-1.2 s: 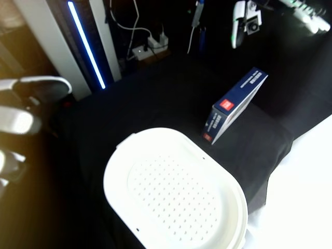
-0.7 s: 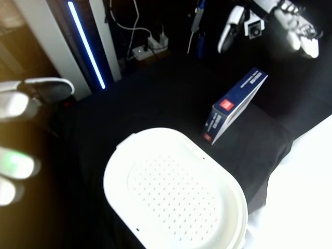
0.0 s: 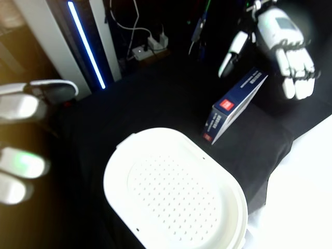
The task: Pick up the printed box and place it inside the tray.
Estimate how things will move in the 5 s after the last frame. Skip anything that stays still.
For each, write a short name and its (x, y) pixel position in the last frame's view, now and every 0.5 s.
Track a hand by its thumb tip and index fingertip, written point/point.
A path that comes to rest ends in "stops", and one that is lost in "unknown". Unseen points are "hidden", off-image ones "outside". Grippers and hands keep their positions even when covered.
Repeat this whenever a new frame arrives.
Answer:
blue and white calculator box: (234, 106) (232, 106) (224, 107) (229, 98) (223, 76) (201, 70) (184, 75) (178, 75) (174, 75) (169, 74) (162, 83)
white perforated tray: (175, 196) (175, 196) (175, 196) (175, 196) (175, 196) (178, 197) (182, 199) stops
left robot hand: (75, 91)/(43, 109) (77, 93)/(49, 109) (78, 90)/(52, 108) (81, 88)/(61, 112) (112, 97)/(120, 119) (146, 95)/(183, 118) (155, 89)/(195, 112) (154, 92)/(188, 111) (151, 92)/(180, 108) (148, 91)/(172, 105) (136, 98)/(156, 114)
right robot hand: (221, 76)/(289, 96) (217, 84)/(271, 115) (227, 87)/(240, 114) (229, 76)/(242, 100) (228, 53)/(241, 77) (214, 52)/(220, 76) (197, 57)/(202, 84) (193, 59)/(202, 88) (193, 58)/(209, 93) (193, 58)/(216, 97) (195, 61)/(225, 97)

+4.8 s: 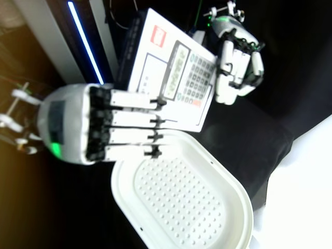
blue and white calculator box: (167, 74) (156, 97) (149, 107) (162, 116) (163, 148) (164, 155) (172, 156) (189, 163) (188, 181) (196, 177) (195, 177)
left robot hand: (146, 91)/(167, 104) (122, 108)/(139, 129) (102, 116)/(122, 140) (128, 105)/(154, 126) (131, 122)/(159, 141) (140, 127)/(176, 149) (158, 127)/(210, 152) (179, 136)/(237, 139) (163, 130)/(213, 127) (156, 115)/(206, 106) (140, 92)/(182, 53)
right robot hand: (193, 57)/(220, 100) (199, 67)/(233, 92) (192, 57)/(253, 74) (188, 44)/(250, 57) (186, 37)/(245, 44) (187, 33)/(246, 38) (187, 36)/(245, 41) (188, 37)/(244, 43) (191, 39)/(246, 47) (193, 38)/(247, 47) (190, 33)/(257, 28)

